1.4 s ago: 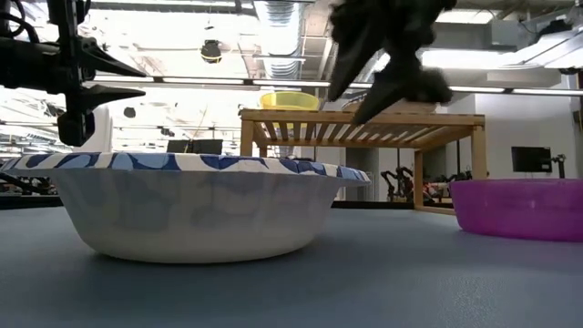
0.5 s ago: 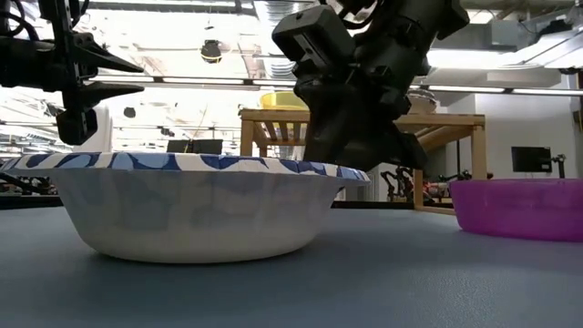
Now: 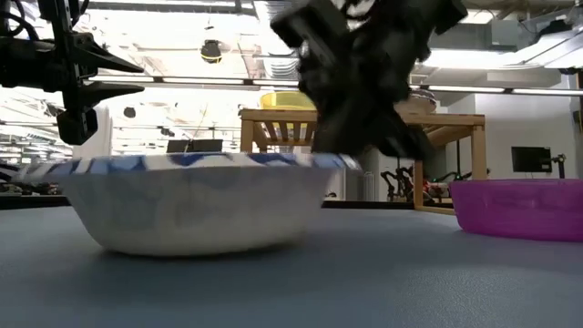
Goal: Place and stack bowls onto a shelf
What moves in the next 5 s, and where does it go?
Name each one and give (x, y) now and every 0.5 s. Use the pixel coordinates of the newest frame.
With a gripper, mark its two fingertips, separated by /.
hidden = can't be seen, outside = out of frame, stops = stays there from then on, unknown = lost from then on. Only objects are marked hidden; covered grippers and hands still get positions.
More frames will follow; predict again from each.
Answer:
white paper bowl with blue patterned rim: (189, 201) (273, 147) (356, 93) (388, 81) (386, 93) (386, 98) stops
purple plastic bowl: (532, 210) (532, 210) (532, 210) (532, 210) (532, 210) (532, 210) (532, 210) (532, 210) (532, 210) (532, 210) (423, 91)
robot's right gripper: (315, 175)/(316, 176) (350, 35)/(350, 35) (406, 36)/(407, 37) (427, 66)/(427, 66) (419, 82)/(420, 83) (417, 86)/(427, 90) (430, 82)/(447, 88) (484, 91)/(504, 98) (526, 179)/(542, 184) (560, 221)/(566, 220) (473, 117)/(474, 118)

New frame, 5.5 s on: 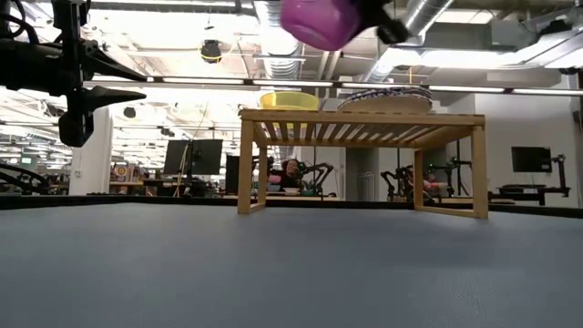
purple plastic bowl: (320, 20) (276, 51) (291, 83) (294, 97) stops
robot's right gripper: (340, 45)/(340, 46) (296, 70)/(296, 71) (309, 94)/(309, 95) (313, 97)/(317, 99) (324, 72)/(333, 77) (393, 58)/(403, 62) (580, 122)/outside outside outside outside (530, 141)/(531, 141)

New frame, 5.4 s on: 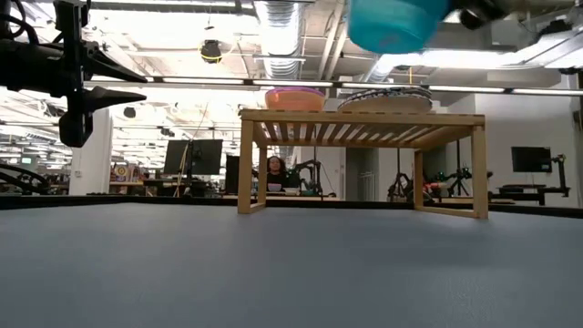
blue plastic bowl: (397, 17) (325, 40) (306, 59) (299, 77) (299, 88) (301, 93) stops
robot's right gripper: (428, 42)/(429, 42) (346, 50)/(346, 51) (317, 80)/(317, 81) (319, 88)/(321, 89) (317, 88)/(323, 91) (316, 71)/(326, 78) (313, 81)/(313, 81) (318, 89)/(318, 89) (355, 17)/(357, 21) (577, 11)/(580, 19) outside

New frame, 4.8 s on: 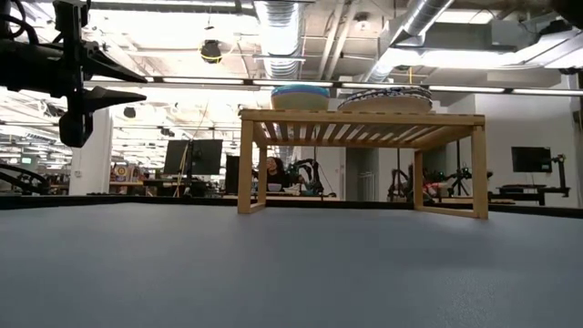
orange plastic bowl: hidden hidden hidden (510, 32) (343, 13) (301, 55) (302, 77) (304, 84) (302, 91) stops
robot's left gripper: (148, 96)/(149, 83) (148, 96)/(149, 83) (148, 96)/(149, 83) (148, 96)/(149, 84) (148, 96)/(149, 83) (148, 96)/(149, 83) (148, 96)/(149, 83) (148, 97)/(149, 85) (147, 97)/(149, 85) (147, 97)/(149, 85) (147, 80)/(148, 68)
robot's right gripper: outside outside outside (537, 41)/(537, 41) (364, 22)/(365, 23) (318, 65)/(318, 65) (328, 86)/(328, 87) (323, 84)/(330, 89) (328, 33)/(335, 41) outside outside

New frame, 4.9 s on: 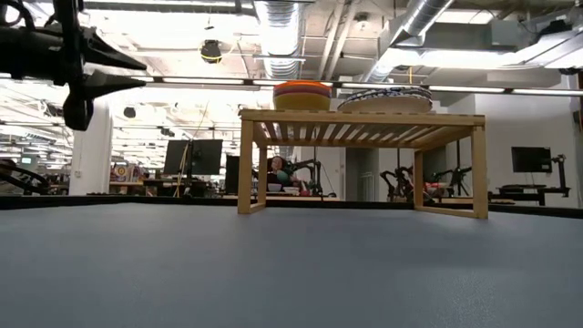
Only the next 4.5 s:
robot's left gripper: (147, 82)/(148, 70) (147, 77)/(147, 66) (143, 100)/(144, 90) stops
robot's right gripper: outside outside/(468, 5) (468, 41)/(463, 53) (463, 65)/(456, 77) (464, 82)/(456, 92) stops

